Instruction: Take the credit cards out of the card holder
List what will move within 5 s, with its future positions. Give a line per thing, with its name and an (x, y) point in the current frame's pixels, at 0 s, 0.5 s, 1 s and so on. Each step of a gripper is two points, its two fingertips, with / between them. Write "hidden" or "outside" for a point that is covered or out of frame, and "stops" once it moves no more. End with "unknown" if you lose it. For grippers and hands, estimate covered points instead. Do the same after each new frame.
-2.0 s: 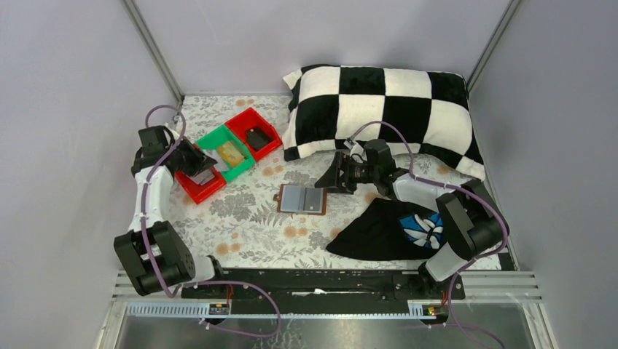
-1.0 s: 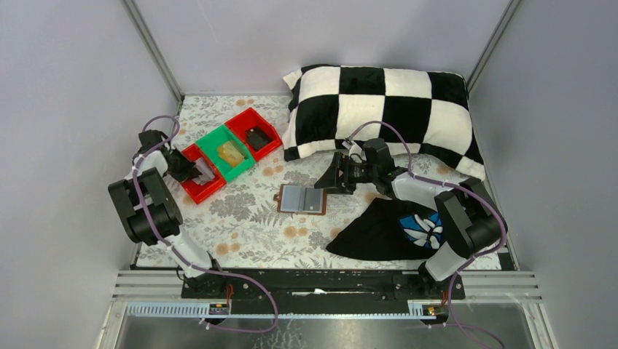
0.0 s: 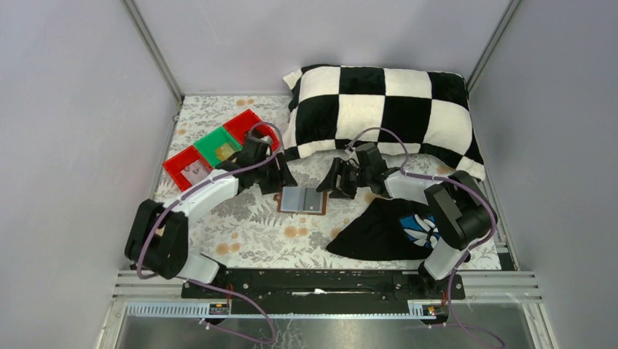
black card: (313, 200) (313, 200) (312, 199) (308, 198) (302, 198) (296, 198) (296, 198) (299, 197) (301, 197) (309, 198) (312, 196)
robot's left gripper: (282, 188)/(295, 183) (291, 198)/(302, 193) (293, 198)/(304, 192) (292, 197)/(304, 191) (268, 181)/(281, 174) (278, 183)/(289, 177) (288, 197)/(299, 191) (292, 198)/(301, 192) (293, 198)/(302, 192) (291, 198)/(300, 191) (280, 194)/(292, 186)
robot's right gripper: (317, 190)/(329, 195) (312, 195)/(322, 200) (309, 193)/(319, 199) (303, 188)/(310, 194) (293, 183)/(301, 190) (294, 188)/(303, 194) (301, 195)/(308, 201) (302, 195)/(307, 199) (305, 197)/(305, 197) (314, 199)/(314, 199) (319, 197)/(319, 197)

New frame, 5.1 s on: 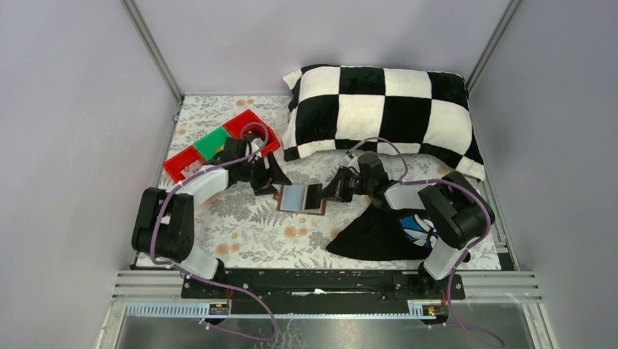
black card: (313, 196) (298, 180) (295, 179) (286, 170) (264, 150) (246, 134) (251, 139) (254, 141) hidden (253, 139) (253, 139)
robot's left gripper: (278, 191)/(291, 183) (284, 187)/(293, 181) (292, 183)/(293, 180) (284, 165)/(284, 165) (249, 122)/(249, 122) (248, 131)/(248, 131) (252, 134)/(256, 129) (254, 123)/(260, 118) (293, 188)/(300, 185) (296, 198)/(302, 195) (296, 201)/(302, 197)
robot's right gripper: (318, 196)/(318, 196) (304, 180)/(304, 180) (298, 178)/(298, 178) (302, 177)/(308, 182) (319, 176)/(329, 181) (320, 179)/(330, 184) (321, 179)/(332, 184) (322, 178)/(333, 183) (318, 191)/(324, 194) stops

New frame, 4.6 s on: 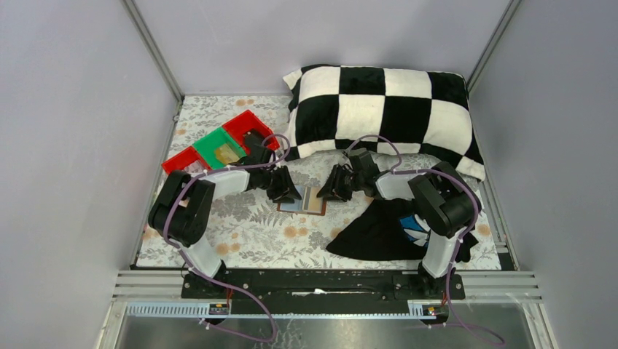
gold card: (315, 200) (315, 200) (315, 200) (314, 200) (313, 200) (311, 200) (306, 199) (301, 198) stops
robot's left gripper: (295, 201)/(301, 198) (296, 200)/(302, 197) (296, 200)/(302, 197) (296, 200)/(302, 197) (296, 200)/(302, 198) (296, 200)/(302, 198) (288, 191)/(294, 188) (272, 184)/(278, 180) (289, 188)/(295, 184) (290, 198)/(295, 195) (292, 198)/(297, 195)
robot's right gripper: (317, 195)/(323, 198) (315, 194)/(321, 197) (318, 194)/(325, 197) (315, 195)/(321, 198) (314, 196)/(320, 199) (309, 192)/(315, 196) (306, 192)/(312, 195) (292, 187)/(298, 190) (302, 200)/(307, 203) (301, 197)/(307, 201) (299, 195)/(304, 199)

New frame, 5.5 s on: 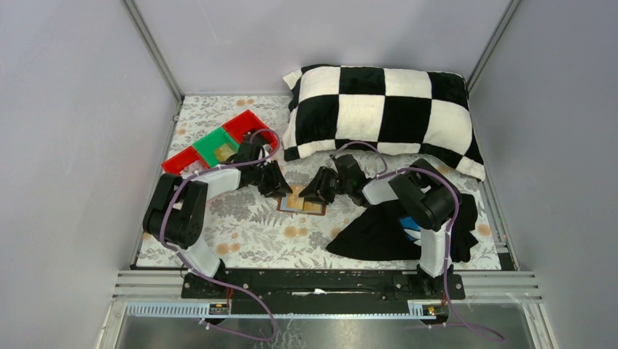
gold card: (295, 198) (297, 198) (305, 198) (311, 196) (308, 188) (302, 182) (275, 169) (227, 147) (230, 156) (229, 158) hidden
robot's left gripper: (286, 194)/(292, 191) (288, 196)/(294, 193) (290, 196)/(295, 193) (289, 196)/(294, 193) (290, 188)/(300, 182) (298, 187)/(301, 184) (280, 172)/(280, 172) (230, 148)/(230, 148) (230, 158)/(230, 158) (225, 157)/(230, 152) (274, 163)/(281, 160)
robot's right gripper: (300, 194)/(304, 198) (300, 194)/(305, 198) (305, 197)/(305, 197) (317, 197)/(317, 197) (314, 188)/(314, 188) (306, 181)/(306, 181) (307, 180)/(314, 186) (310, 182)/(320, 188) (311, 183)/(321, 189) (312, 184)/(322, 190) (314, 186)/(326, 193)

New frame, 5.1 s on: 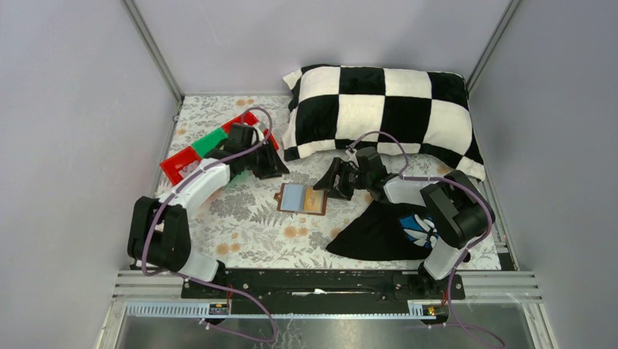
robot's left gripper: (281, 173)/(288, 170) (298, 189)/(303, 186) (299, 198)/(305, 195) stops

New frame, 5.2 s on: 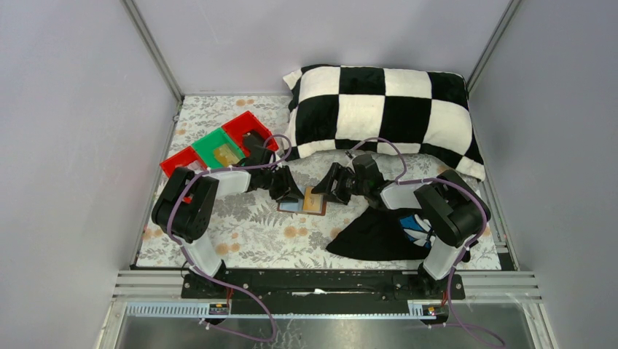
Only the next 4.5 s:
gold card: (312, 200) (312, 200) (310, 199) (308, 199) (306, 199) (304, 198) (297, 194) (294, 196) (291, 197) (285, 196)
robot's left gripper: (299, 200)/(304, 197) (299, 200)/(304, 197) (299, 200)/(304, 197) (300, 201)/(304, 199) (300, 201)/(303, 200) (300, 200)/(300, 200) (290, 194)/(290, 194) (287, 196)/(287, 196) (286, 198)/(286, 198) (276, 191)/(276, 191)
robot's right gripper: (312, 191)/(323, 197) (311, 192)/(321, 198) (309, 192)/(319, 199) (307, 191)/(317, 198) (306, 191)/(315, 198) (306, 191)/(315, 198) (306, 194)/(316, 201) (302, 185)/(312, 191) (295, 189)/(305, 195) (296, 190)/(305, 197)

